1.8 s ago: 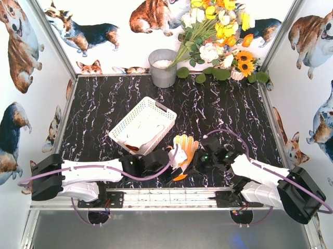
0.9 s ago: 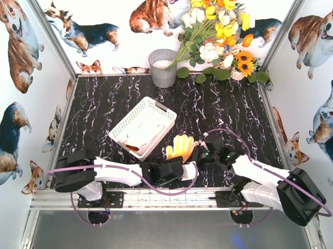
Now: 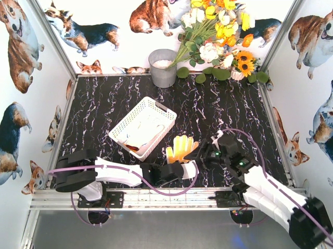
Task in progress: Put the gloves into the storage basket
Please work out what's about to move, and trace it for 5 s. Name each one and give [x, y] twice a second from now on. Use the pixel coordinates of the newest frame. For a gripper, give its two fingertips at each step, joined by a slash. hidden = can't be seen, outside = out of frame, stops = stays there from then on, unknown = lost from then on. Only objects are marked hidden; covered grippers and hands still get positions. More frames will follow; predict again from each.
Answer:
yellow and white work glove: [181, 156] [181, 157] [179, 157] [178, 157] [175, 153] [161, 128] [150, 127] [145, 127] [144, 127] stops
robot's left gripper: [179, 170]/[179, 170] [178, 170]/[178, 170] [178, 170]/[178, 170] [176, 170]/[176, 170] [176, 163]/[176, 163] [172, 135]/[173, 136] [148, 118]/[148, 118] [134, 116]/[134, 116] [128, 121]/[128, 121] [129, 124]/[129, 125] [129, 129]/[129, 129]
robot's right gripper: [184, 158]/[189, 165] [187, 159]/[193, 169] [180, 157]/[185, 165] [176, 159]/[177, 161] [180, 153]/[180, 154] [183, 128]/[183, 128] [158, 109]/[159, 109] [144, 108]/[144, 109] [137, 115]/[138, 115] [139, 119]/[139, 119] [138, 123]/[139, 123]

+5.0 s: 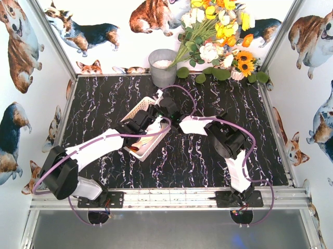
robot's left gripper: [129, 129]/[129, 129] [128, 132]/[129, 135] [122, 132]/[125, 138] [120, 131]/[123, 136] [119, 131]/[122, 138] [117, 129]/[122, 135] [118, 126]/[122, 129] [131, 132]/[131, 132] [134, 142]/[134, 142] stops
robot's right gripper: [138, 122]/[139, 122] [141, 127]/[142, 128] [142, 128]/[143, 129] [141, 127]/[142, 127] [142, 124]/[143, 125] [138, 127]/[139, 128] [138, 129]/[138, 130] [138, 130]/[139, 130] [138, 130]/[139, 131] [142, 123]/[147, 124] [156, 108]/[161, 109]

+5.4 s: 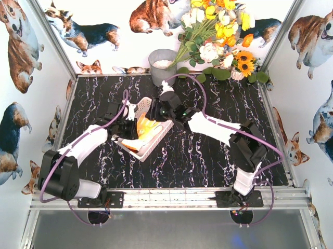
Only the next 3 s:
robot's left gripper: [137, 137]/[138, 138] [142, 136]/[143, 136] [142, 139]/[144, 139] [128, 116]/[140, 120] [89, 118]/[105, 113] [90, 126]/[106, 122] [96, 116]/[113, 115]
robot's right gripper: [146, 116]/[151, 116] [145, 130]/[147, 130] [147, 131]/[149, 131] [146, 124]/[154, 123] [197, 118]/[213, 118] [219, 124]/[235, 125] [217, 126]/[234, 126]

